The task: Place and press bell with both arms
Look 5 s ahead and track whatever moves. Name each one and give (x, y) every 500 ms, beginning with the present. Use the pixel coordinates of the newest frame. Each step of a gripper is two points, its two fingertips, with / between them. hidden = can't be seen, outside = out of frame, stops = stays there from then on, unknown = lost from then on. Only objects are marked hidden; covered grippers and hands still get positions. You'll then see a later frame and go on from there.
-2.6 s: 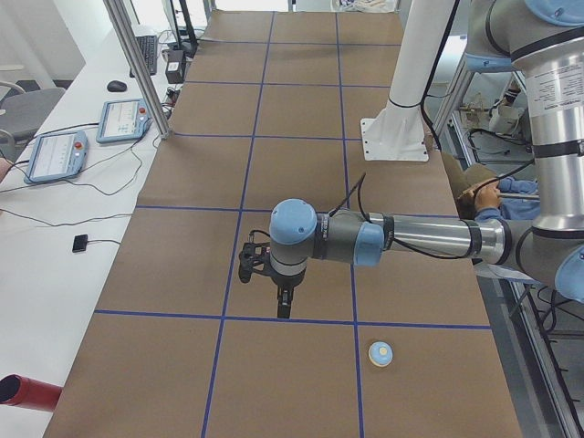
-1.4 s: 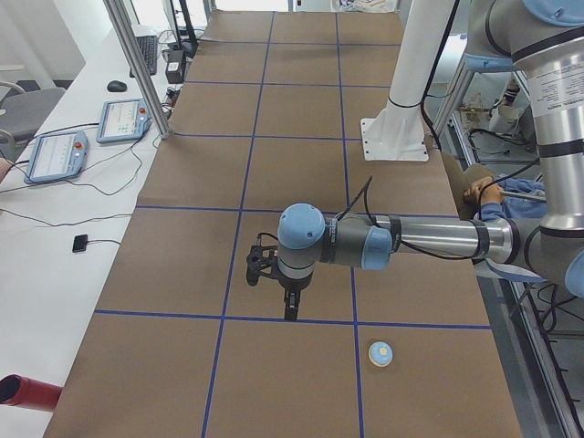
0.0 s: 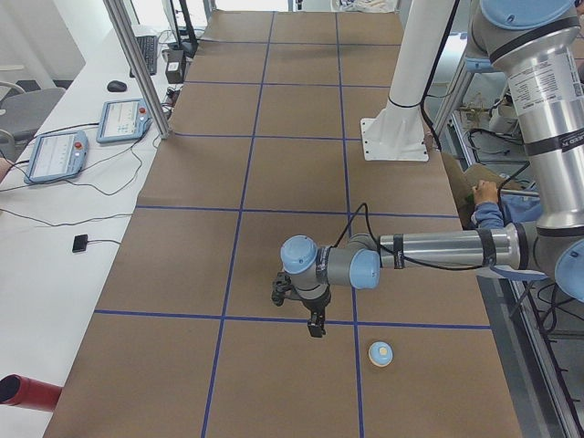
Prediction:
small blue bell: (381, 354) (381, 354) (381, 354) (381, 354) (381, 354) (381, 354) (381, 354) (381, 354) (382, 352) (372, 328) (351, 283)
robot's left gripper: (321, 332)/(326, 302) (348, 358)/(355, 328) (369, 373)/(373, 341) (372, 366)/(375, 334) (374, 365)/(378, 334) (376, 371)/(381, 341) (376, 370)/(381, 340) (378, 371)/(383, 342) (379, 365)/(383, 343) (387, 351)/(390, 329) (360, 304)/(363, 285)

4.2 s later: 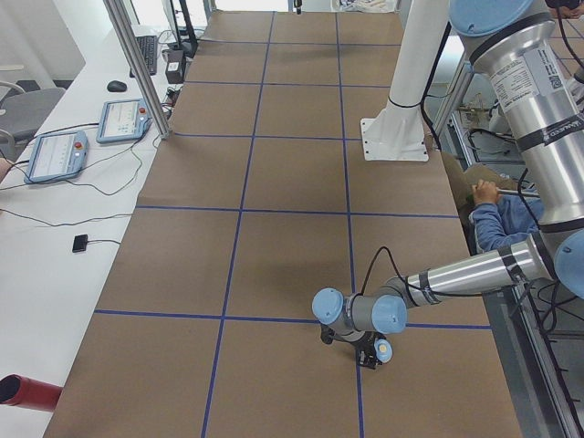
small blue bell: (382, 351) (362, 306) (341, 260) (317, 206) (292, 151) (282, 130) (281, 130) (280, 130) stops
robot's left gripper: (382, 359)/(386, 338) (380, 335)/(383, 314) (337, 269)/(340, 251) (304, 196)/(309, 183) (286, 144)/(288, 133) (282, 138)/(283, 128) (282, 137)/(282, 127) (281, 137)/(281, 127) (280, 139)/(280, 129) (279, 140)/(280, 126) (274, 133)/(274, 118)

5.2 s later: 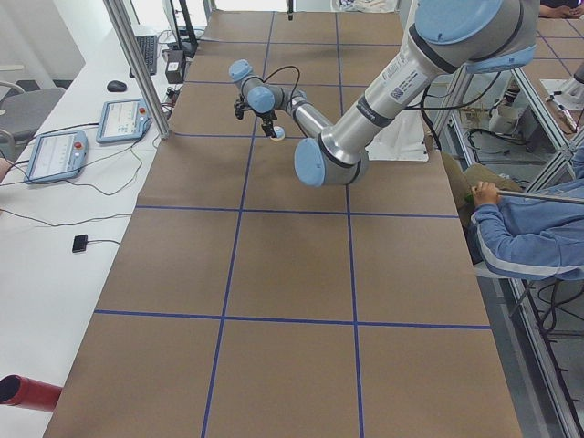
robot's left gripper: (276, 139)/(276, 122) (285, 175)/(287, 155) (286, 200)/(288, 178) (283, 224)/(286, 200) (283, 226)/(287, 201) (284, 226)/(287, 201) (284, 226)/(287, 201) (284, 226)/(287, 201) (284, 226)/(287, 201) (283, 225)/(287, 200) (278, 230)/(282, 204)
robot's right gripper: (293, 24)/(292, 18) (286, 42)/(286, 36) (291, 82)/(291, 81) (283, 119)/(283, 119) (276, 127)/(276, 127) (276, 127)/(276, 127) (276, 127)/(276, 127) (277, 129)/(277, 129) (275, 125)/(275, 125) (277, 105)/(277, 105) (282, 64)/(282, 64)

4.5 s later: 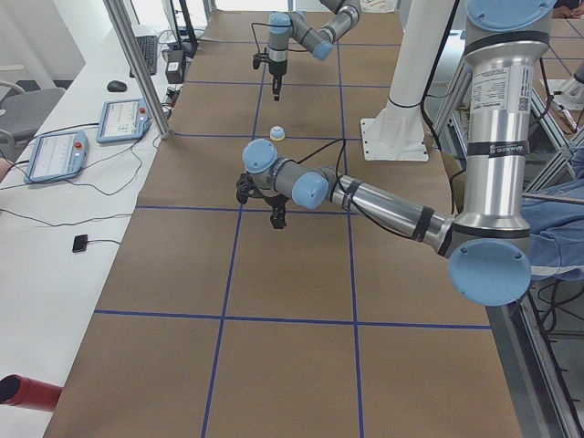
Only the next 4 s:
robot's left gripper: (283, 225)/(287, 200) (278, 230)/(281, 205) (272, 268)/(280, 240) (275, 317)/(288, 286) (281, 329)/(293, 297) (285, 334)/(294, 301) (284, 334)/(292, 301) (281, 330)/(287, 296) (281, 327)/(284, 293)
robot's right gripper: (277, 104)/(277, 104) (282, 62)/(282, 62) (288, 24)/(287, 17) (301, 8)/(298, 0) (305, 5)/outside (306, 5)/outside (306, 5)/outside (305, 7)/(303, 0) (301, 9)/(299, 3)

